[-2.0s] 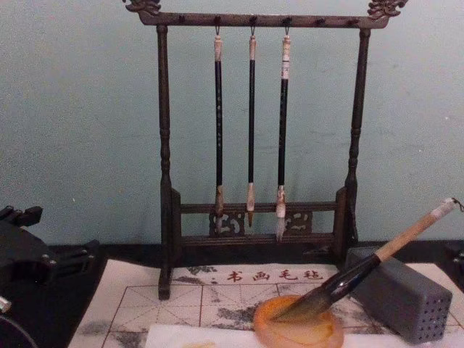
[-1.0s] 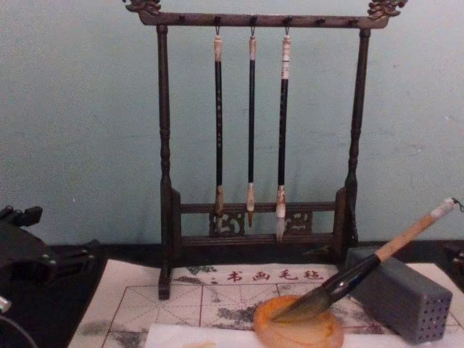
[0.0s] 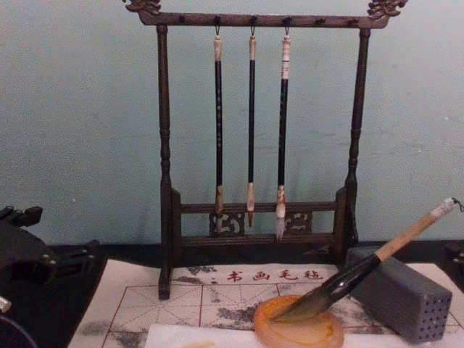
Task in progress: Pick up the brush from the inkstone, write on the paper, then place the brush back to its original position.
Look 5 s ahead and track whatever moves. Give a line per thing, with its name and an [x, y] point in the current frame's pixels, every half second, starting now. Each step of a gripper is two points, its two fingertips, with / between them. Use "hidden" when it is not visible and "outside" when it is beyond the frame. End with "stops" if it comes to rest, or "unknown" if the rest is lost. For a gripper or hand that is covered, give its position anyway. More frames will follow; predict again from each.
right gripper: [447, 252]/[463, 271] [447, 252]/[463, 271] [442, 247]/[463, 270] [426, 231]/[461, 262] [406, 215]/[443, 254] [391, 212]/[424, 255] [379, 207]/[409, 254] [374, 206]/[403, 253] [373, 207]/[402, 254] [375, 207]/[403, 254] [378, 207]/[405, 254]

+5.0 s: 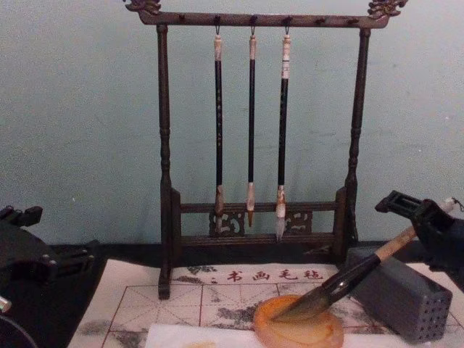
large calligraphy brush with wooden handle: [360, 267] [360, 267] [360, 267] [360, 267] [360, 267] [360, 263] [361, 255] [366, 226] [376, 208] [383, 213] [390, 222]
right gripper: [378, 207]/[405, 254] [376, 207]/[403, 254] [376, 207]/[403, 254] [378, 211]/[401, 252] [384, 219]/[396, 242] [388, 222]/[394, 230] [388, 214]/[394, 221] [389, 182]/[395, 188] [397, 152]/[404, 158] [399, 151]/[407, 156] [400, 157]/[408, 160]

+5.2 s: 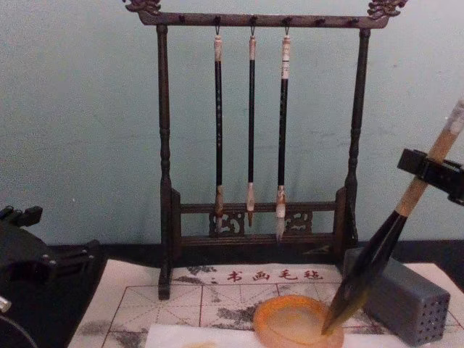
large calligraphy brush with wooden handle: [393, 226] [403, 239] [402, 249] [386, 253] [374, 258] [385, 272] [402, 286] [428, 298] [435, 315] [430, 331] [423, 342]
right gripper: [400, 159]/[408, 162] [406, 171]/[415, 173] [403, 182]/[412, 183] [386, 186]/[396, 187] [373, 191]/[382, 191] [382, 206]/[392, 205] [399, 217]/[408, 216] [426, 224]/[435, 223] [430, 240]/[439, 236] [422, 257]/[430, 250] [415, 270]/[423, 260]

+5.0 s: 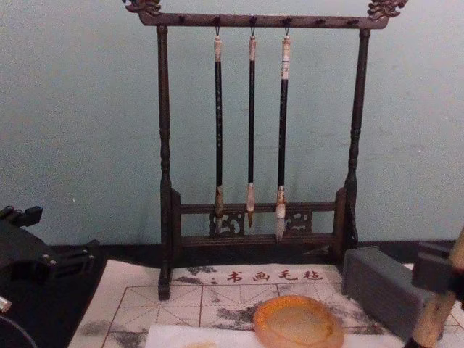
large calligraphy brush with wooden handle: [423, 342] [434, 345] [452, 344] [463, 338] [463, 312] [454, 260] [422, 189] [386, 194] [373, 214] [365, 236] [361, 246]
right gripper: [415, 270]/[423, 260] [427, 274]/[435, 263] [445, 275]/[453, 263] [458, 269]/[463, 258] [463, 240]/[463, 232] [461, 184]/[463, 182] [442, 117]/[449, 121] [409, 136]/[416, 143] [395, 162]/[402, 169] [386, 188]/[392, 195] [383, 199]/[389, 206]

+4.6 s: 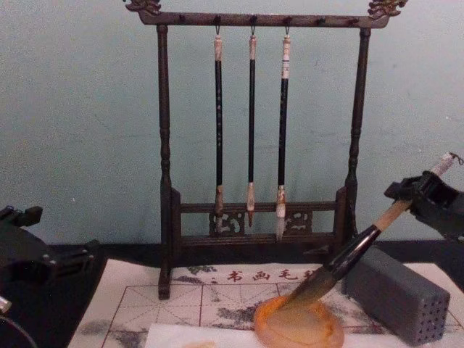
large calligraphy brush with wooden handle: [364, 239] [360, 248] [359, 252] [359, 254] [360, 259] [362, 264] stops
right gripper: [386, 191]/[392, 198] [383, 201]/[388, 208] [381, 205]/[387, 212] [379, 203]/[388, 218] [373, 197]/[392, 228] [368, 190]/[396, 239] [369, 191]/[398, 240] [383, 197]/[414, 243] [409, 197]/[443, 240] [417, 194]/[453, 234] [397, 223]/[442, 239]

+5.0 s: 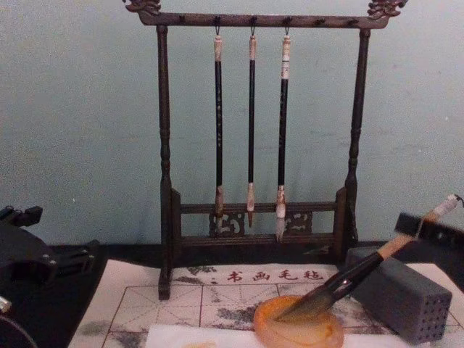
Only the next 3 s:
right gripper: [397, 223]/[442, 239] [384, 280]/[432, 262] [383, 315]/[429, 275] [382, 318]/[428, 277] stops

